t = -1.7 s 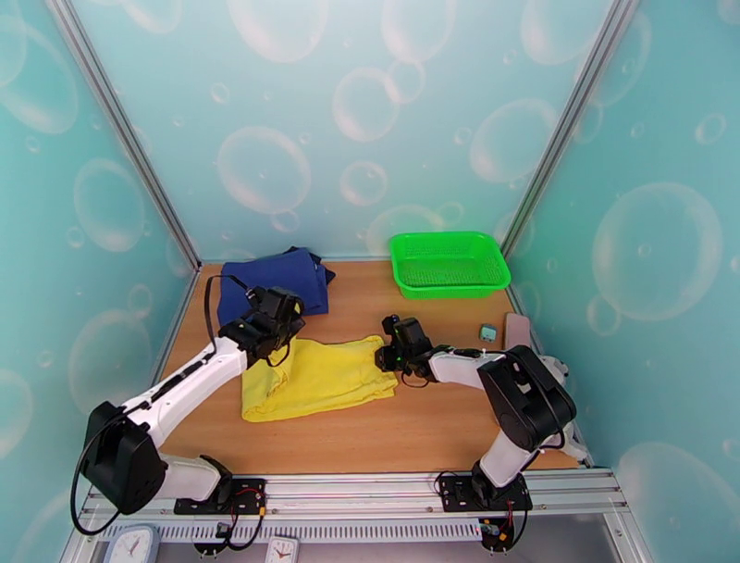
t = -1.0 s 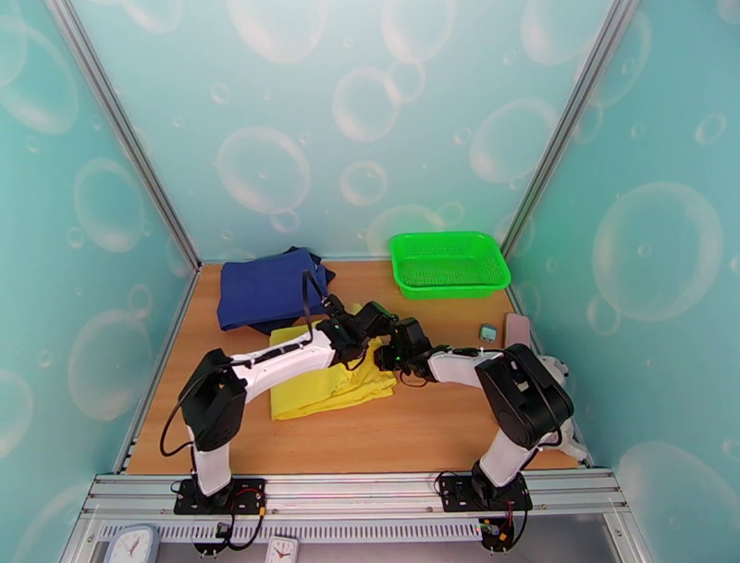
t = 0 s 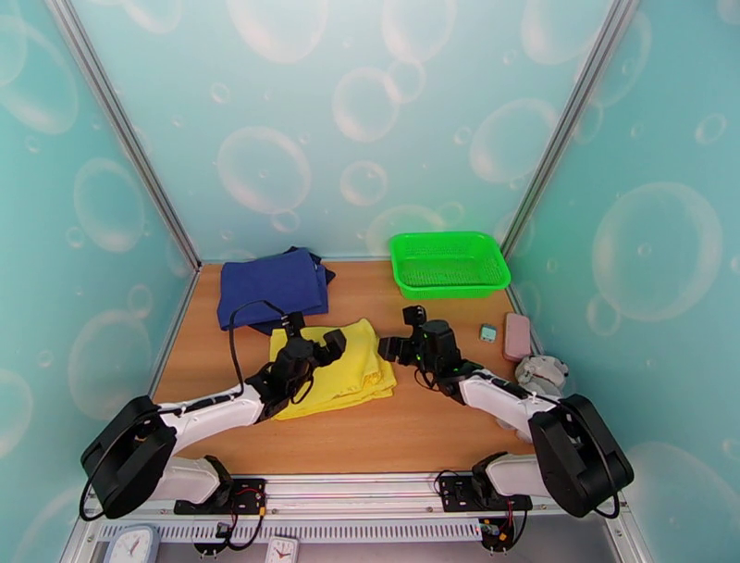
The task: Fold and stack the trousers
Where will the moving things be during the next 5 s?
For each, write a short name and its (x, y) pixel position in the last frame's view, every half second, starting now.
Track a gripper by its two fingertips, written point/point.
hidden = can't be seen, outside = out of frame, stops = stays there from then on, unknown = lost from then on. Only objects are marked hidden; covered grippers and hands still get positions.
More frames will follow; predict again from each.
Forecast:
yellow trousers: (330, 370) (330, 370) (330, 370) (332, 372) (333, 374) (333, 375) (335, 374) (336, 374) (339, 376) (339, 366) (338, 341)
left gripper: (336, 337)/(345, 350) (310, 346)/(323, 357) (293, 354)/(309, 365) (295, 358)/(309, 371) (307, 345)/(315, 358) (306, 333)/(316, 345) (302, 353)/(312, 366) (297, 375)/(308, 388) (290, 364)/(302, 376) (299, 351)/(307, 362) (309, 317)/(314, 326)
right gripper: (380, 354)/(382, 343) (372, 360)/(373, 351) (370, 368)/(372, 361) (373, 374)/(375, 366) (355, 352)/(358, 340) (355, 347)/(359, 336) (364, 364)/(368, 352) (364, 386)/(367, 374) (372, 380)/(375, 368) (377, 362)/(380, 350) (383, 361)/(386, 349)

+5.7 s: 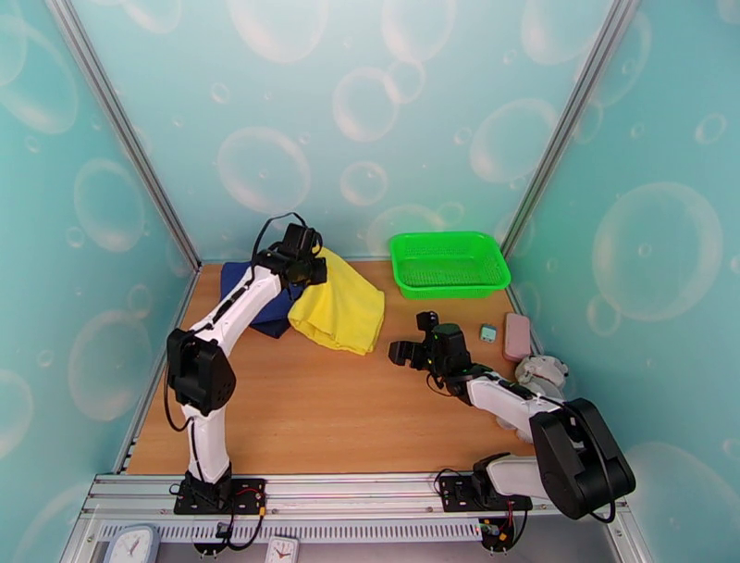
yellow trousers: (335, 306) (320, 284) (288, 276) (292, 284) (279, 284) stops
left gripper: (323, 271)/(324, 276) (304, 250)/(306, 255) (253, 242)/(254, 247) (256, 256)/(257, 260) (240, 267)/(241, 271) (233, 271)/(235, 276) (243, 263)/(253, 276) (237, 300)/(246, 313) (229, 304)/(239, 316) (226, 308)/(236, 320) (220, 318)/(233, 330)
right gripper: (391, 360)/(393, 348) (389, 363)/(391, 350) (386, 364)/(388, 351) (384, 361)/(387, 348) (382, 360)/(384, 348) (380, 360)/(382, 348) (372, 365)/(373, 352) (306, 295)/(309, 284) (305, 300)/(308, 291) (309, 298)/(312, 289) (326, 299)/(328, 288)

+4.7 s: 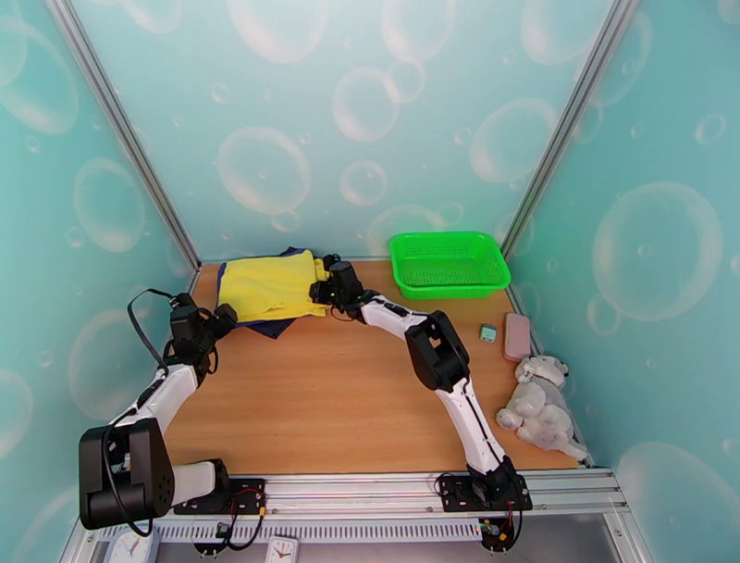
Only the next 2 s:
left gripper: (225, 309)/(235, 322) (217, 324)/(231, 335) (200, 341)/(229, 345) (186, 348)/(232, 337) (195, 338)/(243, 328)
right gripper: (311, 298)/(313, 288) (336, 300)/(339, 288) (398, 319)/(404, 305) (449, 347)/(459, 329) (447, 346)/(456, 329)

